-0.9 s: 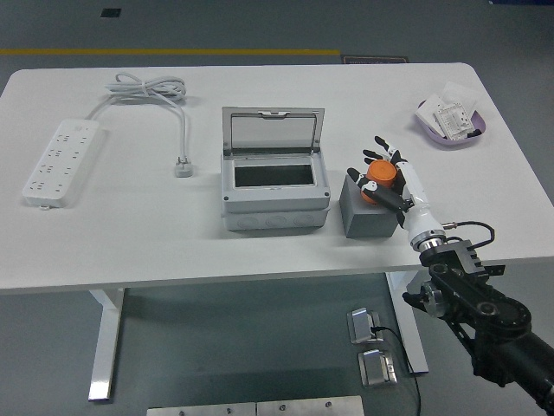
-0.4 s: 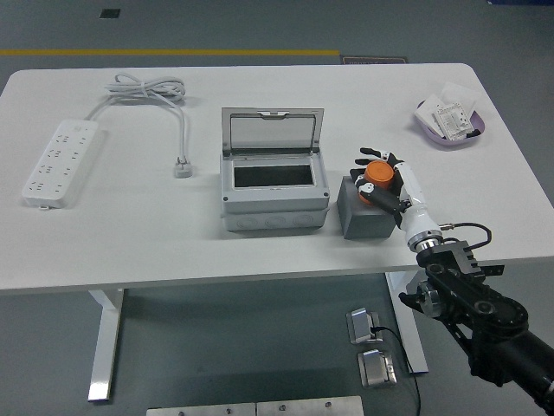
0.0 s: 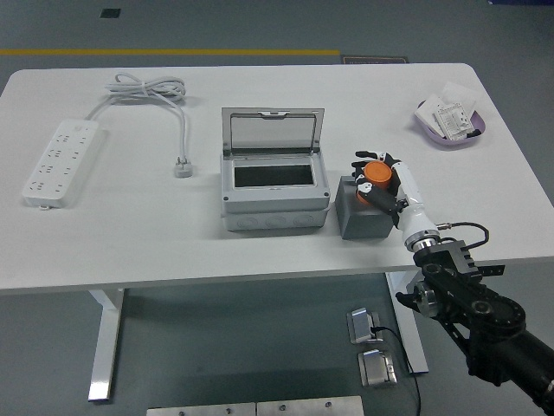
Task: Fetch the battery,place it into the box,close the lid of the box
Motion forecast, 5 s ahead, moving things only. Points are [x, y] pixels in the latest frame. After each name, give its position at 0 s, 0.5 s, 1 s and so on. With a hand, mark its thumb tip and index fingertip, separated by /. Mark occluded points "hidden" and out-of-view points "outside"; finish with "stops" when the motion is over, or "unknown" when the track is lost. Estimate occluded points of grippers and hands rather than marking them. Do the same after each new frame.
orange cylindrical battery: [374, 182] [378, 171] [369, 148] [324, 139] [295, 141] [289, 162] [279, 174] [268, 184] hidden hidden hidden
white and black robot hand: [357, 176]/[356, 153] [363, 165]/[360, 140] [350, 143]/[345, 122] [302, 147]/[295, 128] [275, 153]/[268, 133] [269, 173]/[262, 154] [253, 167]/[258, 131] [253, 149]/[266, 104] [256, 123]/[269, 80] [261, 103]/[272, 75] [262, 120]/[274, 96]
human hand on the left: outside outside [89, 18]/[97, 29] [161, 49]/[160, 56] [213, 93]/[205, 116] [228, 136]/[219, 160] [229, 144]/[220, 168] stops
human hand on the right: outside outside outside [310, 96]/[322, 104] [309, 112]/[334, 132] [310, 138]/[328, 155] [310, 143]/[326, 161] stops

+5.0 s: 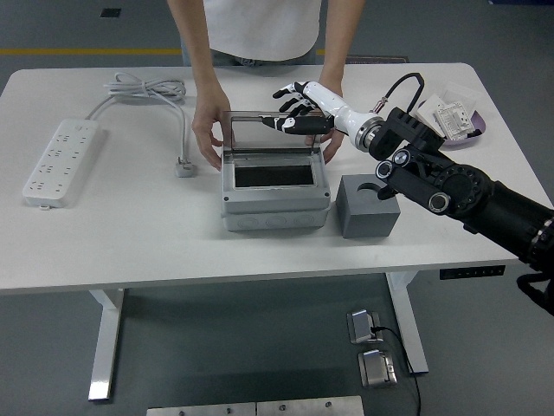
transparent box lid: [273, 133] [273, 146] [271, 167] [270, 179] stops
white and black robot hand: [262, 120]/[274, 96] [259, 149]/[264, 120] [272, 164]/[268, 133] [290, 159]/[286, 128] [335, 115]/[341, 84] [413, 93]/[412, 61] [428, 121]/[422, 100] [439, 135]/[432, 103] [446, 131]/[441, 99] [450, 129]/[445, 98] [454, 130]/[449, 100]
human hand on the left: [229, 144]/[220, 168] [229, 143]/[220, 168] [221, 121]/[212, 151] [151, 81]/[147, 105] outside outside outside outside outside outside outside
human hand on the right: [309, 143]/[325, 162] [310, 141]/[325, 162] [310, 134]/[328, 154] [310, 130]/[329, 150] outside outside outside outside outside outside outside

